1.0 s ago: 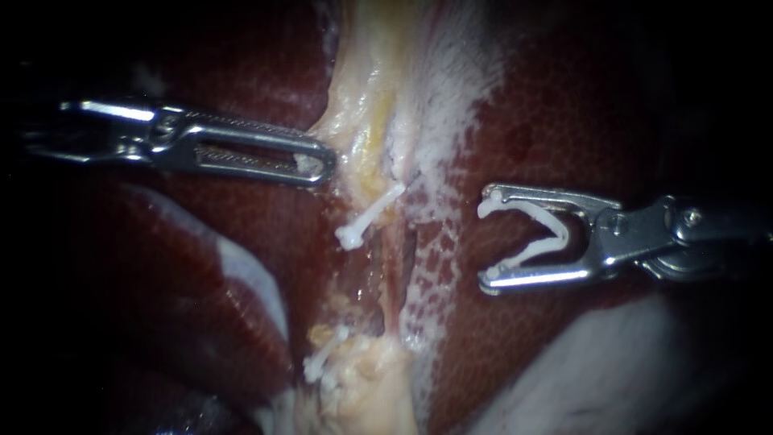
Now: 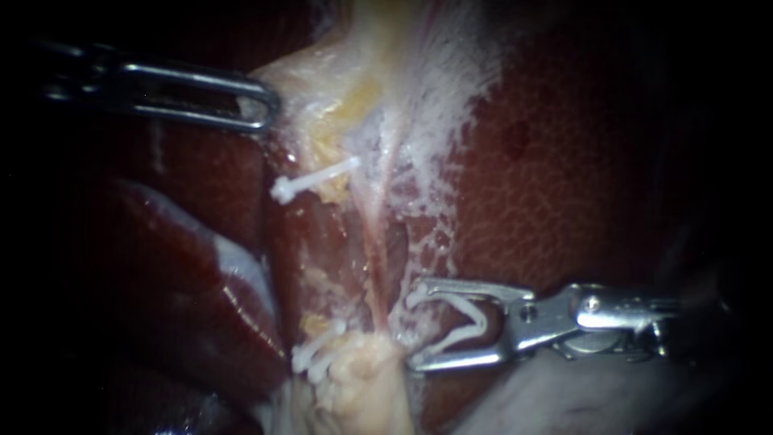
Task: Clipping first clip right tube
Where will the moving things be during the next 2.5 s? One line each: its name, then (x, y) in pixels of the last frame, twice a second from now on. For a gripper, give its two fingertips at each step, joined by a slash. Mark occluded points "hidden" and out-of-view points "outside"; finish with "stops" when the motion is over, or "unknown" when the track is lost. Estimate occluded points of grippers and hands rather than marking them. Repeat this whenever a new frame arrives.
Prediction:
white surgical clip: (448, 324) (403, 315) (376, 324) (365, 333) (361, 326) (360, 314)
left gripper: (279, 106)/(274, 118) (256, 89)/(251, 101) stops
right gripper: (418, 285)/(407, 364) (374, 278)/(364, 355) (348, 285)/(332, 365) (334, 298)/(322, 374) (329, 300)/(321, 353) (326, 300)/(320, 321)

